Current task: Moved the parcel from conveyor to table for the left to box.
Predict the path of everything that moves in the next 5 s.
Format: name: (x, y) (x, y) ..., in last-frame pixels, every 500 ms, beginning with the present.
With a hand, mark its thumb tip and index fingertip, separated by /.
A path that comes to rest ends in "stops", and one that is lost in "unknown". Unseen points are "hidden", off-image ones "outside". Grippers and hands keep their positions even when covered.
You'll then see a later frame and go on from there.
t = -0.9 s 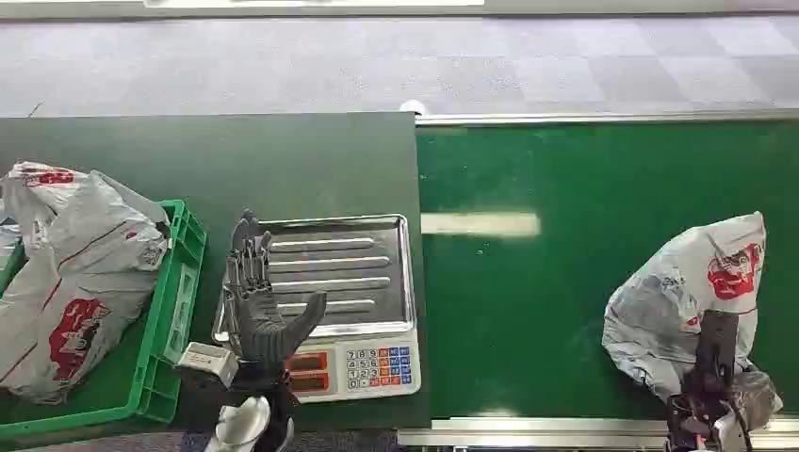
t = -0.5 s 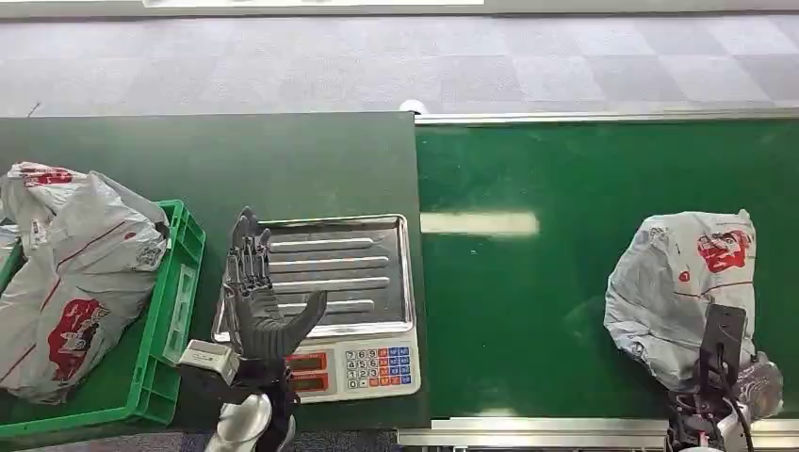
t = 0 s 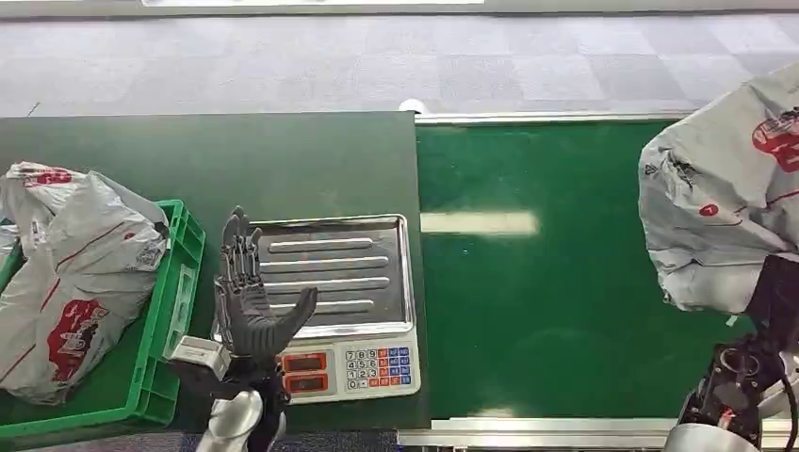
grey plastic parcel with red print: (734, 195) (662, 147) (343, 190) (204, 227) (190, 245) (207, 257) (232, 282) (244, 292) (253, 292) (263, 283) (272, 274)
left robot hand: (311, 290)/(238, 209) (296, 290)/(220, 211) (283, 277)/(205, 204) (231, 272)/(142, 210) (144, 268)/(12, 228) (94, 266)/(0, 256) (24, 276)/(0, 280) (8, 281)/(0, 290) (49, 277)/(40, 276) (157, 263)/(140, 234) (264, 250)/(241, 191)
right robot hand: (760, 240)/(789, 221) (709, 190)/(747, 172) (409, 200)/(427, 167) (297, 246)/(303, 215) (292, 252)/(301, 222) (290, 255)/(301, 222) (297, 250)/(303, 211) (298, 245)/(308, 197) (331, 238)/(363, 183) (412, 227)/(493, 170) (493, 215)/(622, 156)

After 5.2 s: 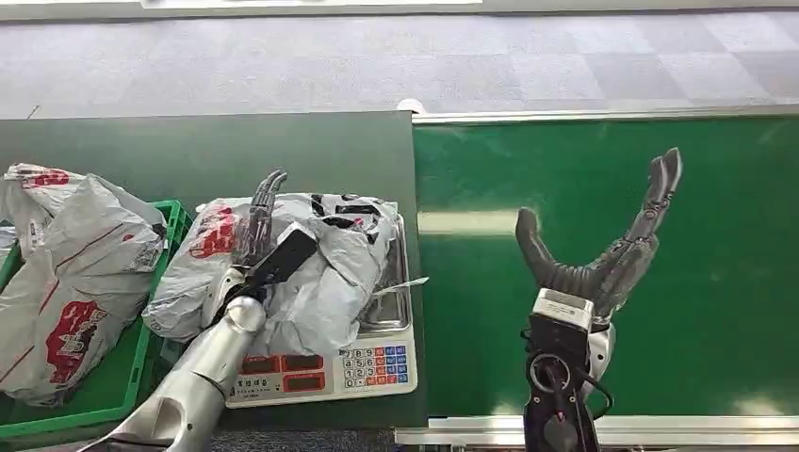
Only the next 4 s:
grey plastic parcel with red print: (276, 271) (271, 269) (265, 264) (200, 257) (120, 250) (50, 242) (17, 237) (3, 250) (2, 263)
left robot hand: (307, 245)/(281, 174) (307, 243)/(289, 207) (291, 232)/(278, 206) (208, 226)/(192, 200) (110, 222)/(89, 197) (31, 218)/(6, 194) outside outside outside
right robot hand: (526, 211)/(674, 151) (555, 220)/(721, 171) (569, 226)/(739, 182) (582, 235)/(757, 196) (596, 244)/(777, 211) (608, 253)/(793, 225) (611, 262)/(792, 233) (611, 264)/(786, 230) (610, 261)/(782, 224)

